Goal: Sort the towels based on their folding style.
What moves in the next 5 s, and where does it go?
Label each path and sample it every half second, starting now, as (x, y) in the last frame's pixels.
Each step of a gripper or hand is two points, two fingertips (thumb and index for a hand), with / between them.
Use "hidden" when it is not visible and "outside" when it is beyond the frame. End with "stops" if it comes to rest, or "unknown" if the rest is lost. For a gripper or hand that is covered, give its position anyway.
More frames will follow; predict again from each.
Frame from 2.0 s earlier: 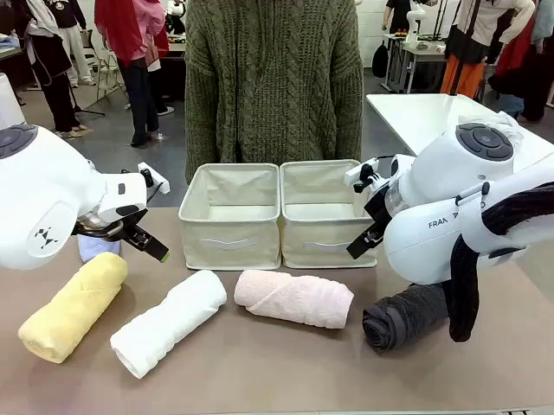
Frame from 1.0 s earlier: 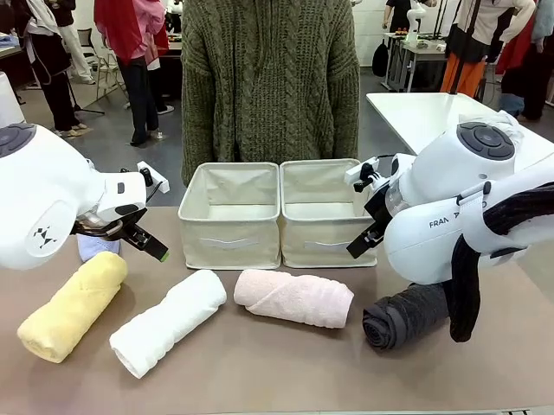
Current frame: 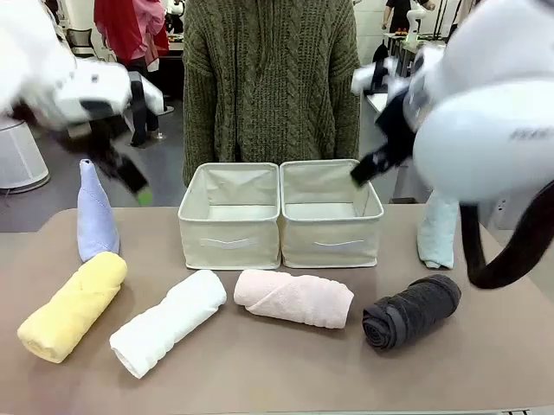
hand on the right: outside outside outside outside outside outside outside outside (396, 153)/(400, 163) (338, 121)/(351, 130) (299, 231)/(299, 255)
robot's left gripper: (147, 207)/(120, 184) (139, 138)/(108, 114) (136, 150)/(110, 128) (42, 101)/(49, 101) outside outside outside stops
robot's right gripper: (390, 168)/(355, 188) (406, 116)/(362, 143) (407, 117)/(363, 142) (446, 97)/(431, 94) (531, 101)/(540, 90) outside outside stops

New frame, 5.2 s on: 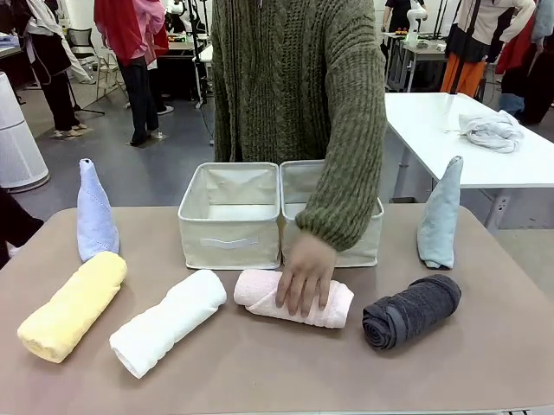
pink rolled towel: (293, 298) (294, 296) (306, 243) (321, 181) (331, 138) (325, 170) (325, 190) (324, 197) stops
lavender-blue triangular towel: (96, 217) (96, 217) (96, 217) (96, 217) (96, 217) (96, 217) (96, 217) (96, 217) (96, 217) (95, 217) (60, 185)
hand on the left: outside outside outside outside (279, 144)/(284, 159) (290, 145)/(290, 162) (292, 145)/(292, 164) (292, 146)/(292, 164) (276, 151)/(274, 167) (235, 162)/(230, 175) outside
hand on the right: (284, 275)/(279, 305) (282, 278)/(280, 311) (299, 226)/(294, 258) (320, 163)/(315, 194) (336, 119)/(329, 150) (327, 150)/(322, 182) (319, 173)/(318, 202) (313, 183)/(311, 210) (324, 170)/(324, 194) (354, 133)/(355, 146) (367, 172)/(372, 180)
robot's left gripper: outside outside (62, 168)/(32, 160) (74, 169)/(43, 163) (74, 170)/(43, 164) (97, 171)/(57, 171) (107, 173)/(68, 172) (92, 179)/(90, 179) (90, 178)/(90, 178) (92, 179)/(86, 179) (64, 123)/(58, 121)

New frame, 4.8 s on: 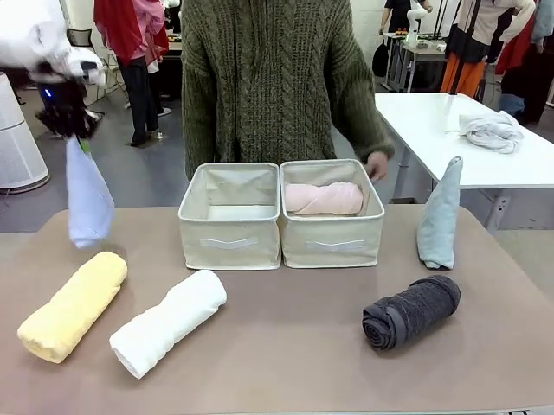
white rolled towel: (169, 322) (169, 322) (169, 322) (169, 322) (169, 322) (169, 322) (169, 323) (168, 318) (162, 284) (219, 151) (291, 113)
lavender-blue triangular towel: (87, 197) (20, 166) (22, 170) (84, 180) hidden hidden hidden hidden hidden hidden (64, 167)
hand on the left: outside outside outside (198, 104)/(187, 119) (168, 182)/(141, 213) (162, 268)/(129, 290) (170, 297)/(135, 305) (175, 313)/(138, 310) (166, 274)/(130, 275) (231, 173)/(204, 165) (287, 120)/(289, 132)
hand on the right: (367, 172)/(372, 180) outside outside outside outside outside outside outside outside (376, 192)/(381, 201) (367, 181)/(373, 191)
robot's left gripper: (86, 155)/(80, 154) (33, 113)/(27, 111) (35, 118)/(29, 116) (97, 122)/(94, 119) outside outside outside outside outside outside (50, 112)/(47, 109)

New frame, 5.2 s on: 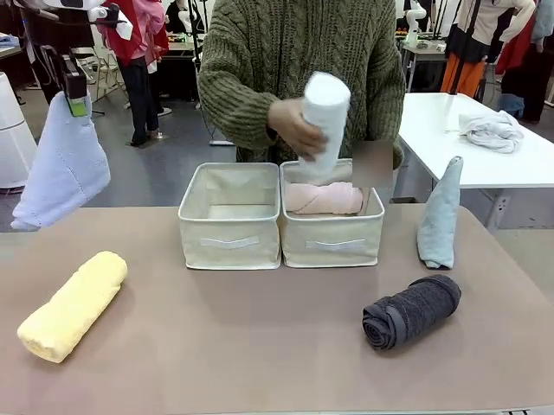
white rolled towel: (324, 124) (333, 170) (319, 187) (323, 198) (325, 205) (325, 208) stops
lavender-blue triangular towel: (64, 167) (50, 166) (73, 145) (145, 145) (193, 150) (206, 160) (218, 171) (225, 178) (235, 183) (244, 188) (243, 195)
hand on the left: (307, 111)/(326, 140) (329, 147)/(340, 171) (319, 164)/(324, 191) (331, 182)/(334, 205) (339, 193)/(341, 213) (341, 195)/(343, 214) (342, 198)/(344, 215) (343, 180)/(346, 202) outside outside outside
hand on the right: (362, 173)/(368, 184) (364, 159)/(364, 171) (357, 159)/(363, 171) (357, 159)/(363, 171) (357, 159)/(364, 171) (359, 159)/(364, 172) (360, 158)/(364, 172) (367, 169)/(370, 178) outside outside outside
robot's left gripper: (79, 115)/(76, 111) (68, 111)/(65, 108) (90, 100)/(89, 96) (185, 97)/(188, 93) (206, 107)/(209, 102) (213, 119)/(217, 115) (237, 140)/(240, 136) (249, 151)/(253, 148) (262, 163)/(266, 160) (267, 160)/(271, 156) (263, 165)/(267, 162)

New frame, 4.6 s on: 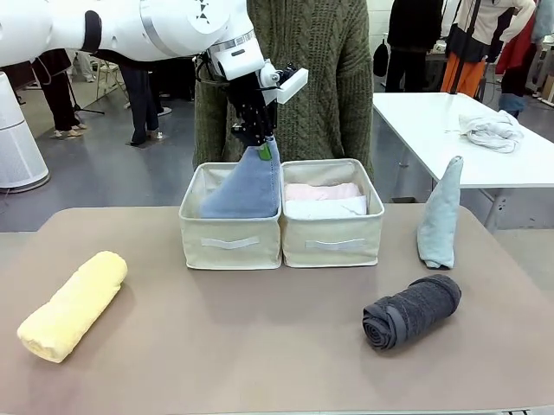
dark gray rolled towel: (411, 312) (411, 312) (411, 312) (411, 312) (411, 312) (411, 312) (411, 312) (411, 312) (411, 303) (405, 267) (370, 173)
lavender-blue triangular towel: (246, 188) (242, 196) (239, 204) (240, 210) stops
hand on the right: outside outside outside (369, 184)/(374, 191) (372, 187)/(385, 198) (378, 191)/(404, 208) (381, 247)/(417, 274) (386, 290)/(421, 325) (391, 284)/(423, 320) (393, 246)/(421, 285) (373, 153)/(382, 190)
robot's left gripper: (269, 159)/(272, 155) (258, 170)/(261, 167) (250, 184)/(252, 182) (254, 199)/(256, 196) (255, 211)/(263, 198) (253, 211)/(264, 195) (248, 203)/(262, 185) (167, 134)/(188, 112) (85, 153)/(104, 127) (87, 155)/(106, 128) (65, 130)/(88, 107)

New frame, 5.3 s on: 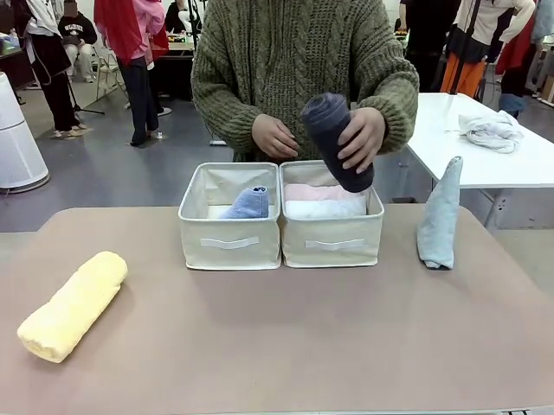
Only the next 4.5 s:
dark gray rolled towel: (338, 143) (331, 195) (328, 215) (327, 227) stops
hand on the left: (293, 137)/(298, 148) (296, 149)/(299, 163) (297, 151)/(300, 164) (297, 152)/(300, 164) (297, 152)/(300, 165) (297, 152)/(300, 164) (273, 151)/(275, 160) outside outside outside
hand on the right: (348, 117)/(339, 144) (327, 169)/(321, 201) (315, 197)/(319, 219) (306, 210)/(315, 230) (306, 212)/(315, 230) (307, 208)/(316, 227) (332, 159)/(337, 173) (358, 158)/(362, 167) outside outside
robot's left gripper: outside/(9, 50) outside outside outside stops
robot's right gripper: outside outside outside outside outside outside/(511, 129) (546, 142)/(498, 144) (543, 137)/(495, 138) (489, 159)/(447, 155) (484, 169)/(443, 165)

